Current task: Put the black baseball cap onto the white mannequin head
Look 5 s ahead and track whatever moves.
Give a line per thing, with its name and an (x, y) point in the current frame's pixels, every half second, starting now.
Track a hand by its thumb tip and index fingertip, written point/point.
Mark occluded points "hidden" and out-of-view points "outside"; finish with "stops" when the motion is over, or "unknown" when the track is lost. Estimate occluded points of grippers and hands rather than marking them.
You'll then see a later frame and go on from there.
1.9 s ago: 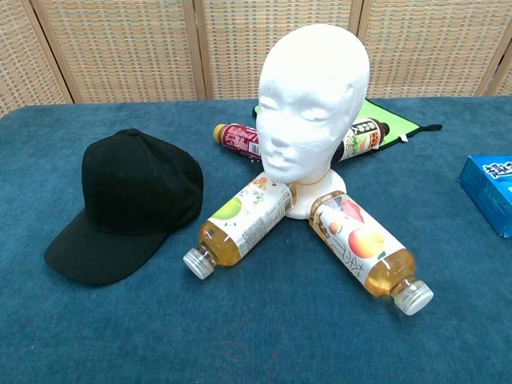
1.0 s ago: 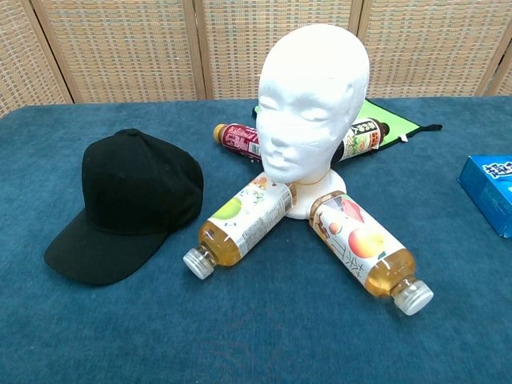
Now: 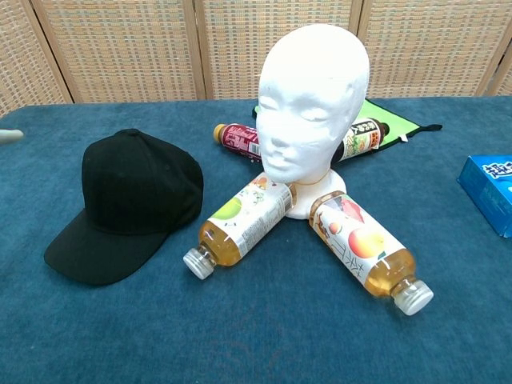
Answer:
black baseball cap: (127, 206) (127, 206) (127, 206) (127, 206) (128, 206) (128, 206) (129, 206) (129, 203) (119, 134) (100, 51) (116, 0)
five-fingered robot hand: (0, 196)/(22, 134) (34, 249)/(76, 193) (45, 278)/(87, 218) (53, 277)/(92, 224) (62, 270)/(92, 229) (64, 267)/(93, 230) (58, 261)/(91, 229) (53, 250)/(86, 228) (33, 175)/(68, 153) (4, 98)/(43, 77) outside

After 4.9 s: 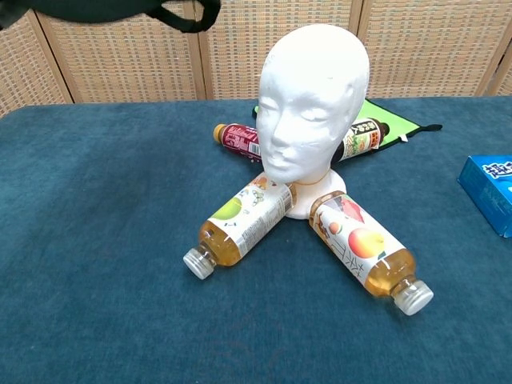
black baseball cap: (116, 0) hidden (320, 0) (333, 8) (334, 32) (332, 30) (339, 27) (334, 33) (333, 37) (322, 52) (317, 56)
five-fingered robot hand: outside outside (227, 0)/(260, 0) (258, 20)/(278, 5) (262, 50)/(278, 37) (260, 48)/(276, 35) (266, 39)/(284, 26) (261, 50)/(279, 37) (260, 57)/(281, 45) (243, 66)/(293, 37) (211, 92)/(317, 32)

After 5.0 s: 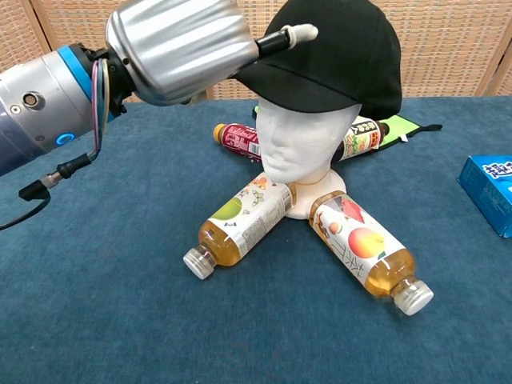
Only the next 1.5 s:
five-fingered robot hand: (211, 92)/(317, 32) (166, 96)/(265, 11) (47, 136)/(92, 14) outside

